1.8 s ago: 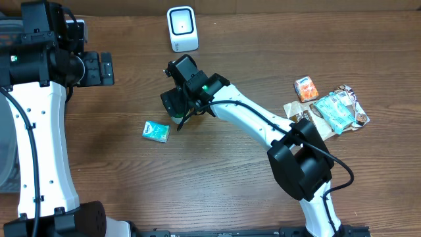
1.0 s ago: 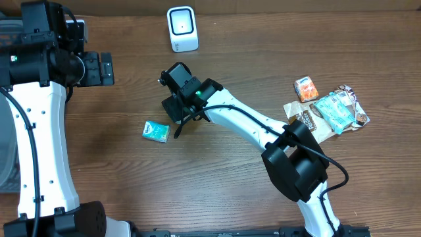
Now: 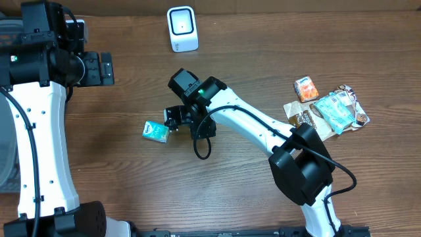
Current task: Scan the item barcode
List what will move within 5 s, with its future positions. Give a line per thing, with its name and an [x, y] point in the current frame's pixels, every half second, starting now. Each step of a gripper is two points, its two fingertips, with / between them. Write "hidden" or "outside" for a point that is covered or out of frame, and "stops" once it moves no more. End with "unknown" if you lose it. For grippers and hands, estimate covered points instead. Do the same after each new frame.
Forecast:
white jar with green lid: hidden hidden [198, 123] [198, 123] [198, 123] [199, 123] hidden [204, 136] stops
robot's right gripper: [200, 135]/[195, 112] [200, 134]/[197, 107] [186, 118]/[210, 97] [184, 111]/[215, 111] [188, 117]/[211, 119] [192, 120]/[209, 116] [193, 115]/[202, 100] [199, 135]/[195, 118] [210, 149]/[198, 121] [199, 139]/[205, 108] [189, 125]/[215, 111]

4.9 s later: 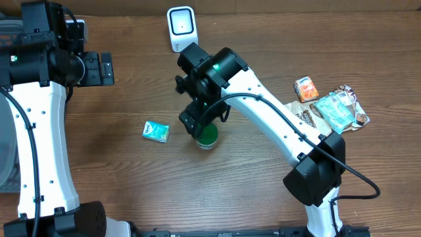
white jar with green lid: [207, 136] [207, 136] [207, 136] [208, 136] [210, 136] [211, 136] [211, 136] [211, 136] [210, 130] [208, 124] [208, 114]
robot's right gripper: [190, 131]/[214, 110] [192, 127]/[220, 119] [193, 134]/[220, 124] [197, 136]/[221, 127] [201, 139]/[224, 130] [201, 134]/[220, 123] [202, 137]/[224, 127] [203, 136]/[222, 132] [206, 132]/[224, 127] [203, 122]/[217, 110] [195, 126]/[207, 114]

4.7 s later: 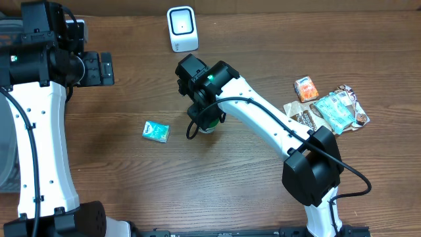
white jar with green lid: [207, 121] [208, 110] [208, 99] [211, 86] [205, 61] [182, 18] [188, 14] [194, 9] [194, 10] [190, 17] [185, 23]
robot's right gripper: [200, 123]/[213, 111] [193, 127]/[206, 116] [203, 106]/[216, 101] [220, 77]/[227, 75] [208, 75]/[218, 68] [181, 27]/[196, 12] [179, 15]/[190, 0] [190, 19]/[197, 4] [192, 20]/[198, 5] [191, 22]/[197, 7] [185, 31]/[193, 17]

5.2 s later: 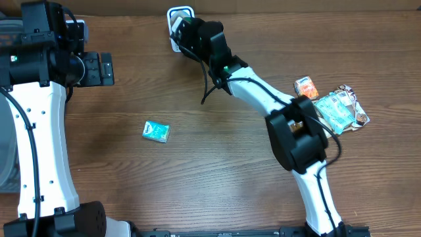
white jar with green lid: [184, 26] [211, 63] [238, 100] [256, 103] [271, 96] [287, 89] [292, 88] stops
robot's right gripper: [182, 36]/[191, 21] [197, 55]/[211, 42] [234, 103]/[249, 93] [248, 119]/[262, 110] [271, 94]/[287, 89] [282, 87]/[298, 83] [276, 84]/[307, 78] [236, 54]/[257, 54] [176, 104]/[189, 101] [161, 131]/[174, 129] [161, 135]/[172, 135]

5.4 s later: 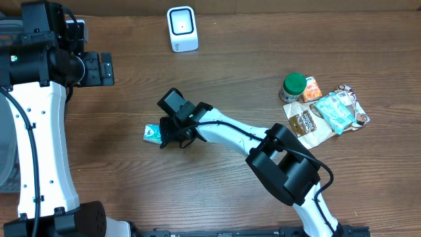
small teal tissue pack: [157, 134] [180, 132] [199, 130] [199, 130] [199, 130] [199, 130] [199, 133] [192, 134] [194, 107] [205, 93] [209, 88]
robot's right gripper: [167, 137]/[167, 137] [199, 129]/[199, 129] [203, 126]/[208, 105] [208, 118]/[235, 101] [202, 124]/[220, 124] [198, 137]/[211, 139] [200, 137]/[205, 138] [195, 138]/[196, 138] [198, 112]/[198, 112] [213, 98]/[213, 98] [214, 97]/[214, 97]

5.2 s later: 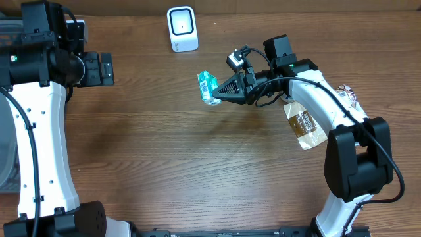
small teal tissue pack: [209, 88] [209, 88] [206, 95] [205, 31] hidden [181, 14] [182, 16] [181, 18] [199, 31] [231, 51] [272, 103]
robot's right gripper: [214, 96]/[214, 97] [214, 96]/[214, 96] [210, 103]/[210, 103] [209, 22]/[209, 22] [193, 12]/[193, 11] [187, 22]/[187, 22] [187, 20]/[187, 20] [188, 19]/[188, 19] [188, 16]/[188, 16] [246, 64]/[247, 64] [280, 109]/[283, 108]

